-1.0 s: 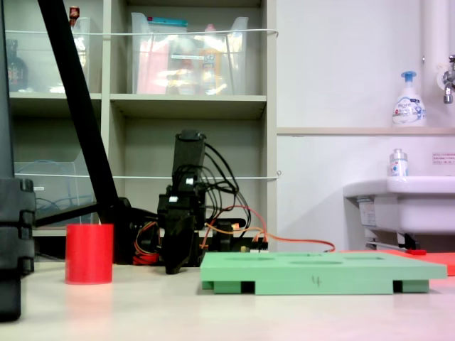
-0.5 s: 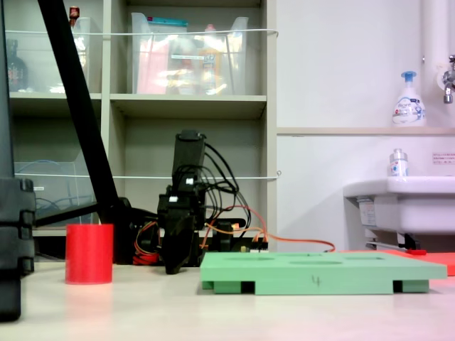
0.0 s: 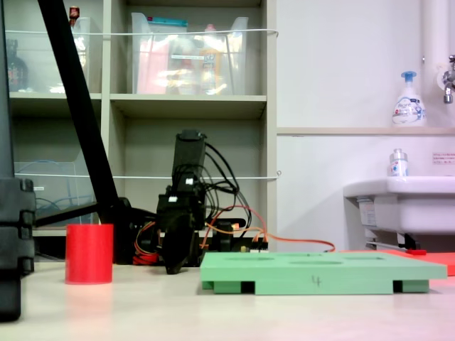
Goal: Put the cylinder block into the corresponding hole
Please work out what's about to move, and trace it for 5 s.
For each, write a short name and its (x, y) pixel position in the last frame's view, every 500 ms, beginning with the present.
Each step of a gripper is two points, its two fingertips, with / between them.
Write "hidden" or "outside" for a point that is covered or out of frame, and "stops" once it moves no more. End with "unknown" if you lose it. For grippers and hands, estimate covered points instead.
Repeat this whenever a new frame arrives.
red cylinder block: (89, 254) (89, 254) (89, 254) (89, 254) (89, 254) (89, 254) (88, 254) (87, 254) (91, 254) (103, 229) (184, 176)
black robot gripper: (174, 273)/(169, 273) (159, 255)/(142, 254) (144, 236)/(114, 236) (130, 224)/(90, 223) (118, 238)/(80, 234) (109, 245)/(70, 240) (107, 243)/(66, 240) (108, 243)/(69, 240) (109, 242)/(65, 237) (120, 217)/(74, 215) (209, 165)/(157, 166)

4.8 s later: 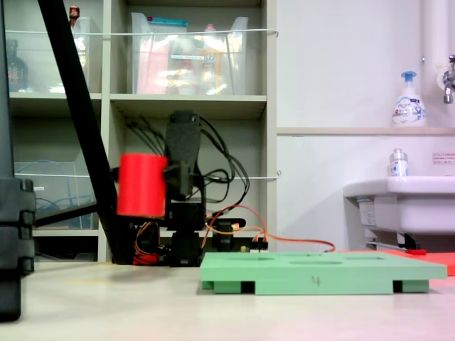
red cylinder block: (142, 185) (247, 161) (290, 193) (300, 214) (310, 234) (318, 252) (315, 255) stops
black robot gripper: (164, 173)/(113, 174) (276, 153)/(222, 153) (321, 183)/(266, 183) (331, 204)/(276, 204) (340, 225)/(287, 225) (348, 242)/(293, 243) (326, 222)/(285, 223) (246, 181)/(235, 182) (169, 195)/(162, 195) (169, 255)/(162, 255) (175, 273)/(169, 273)

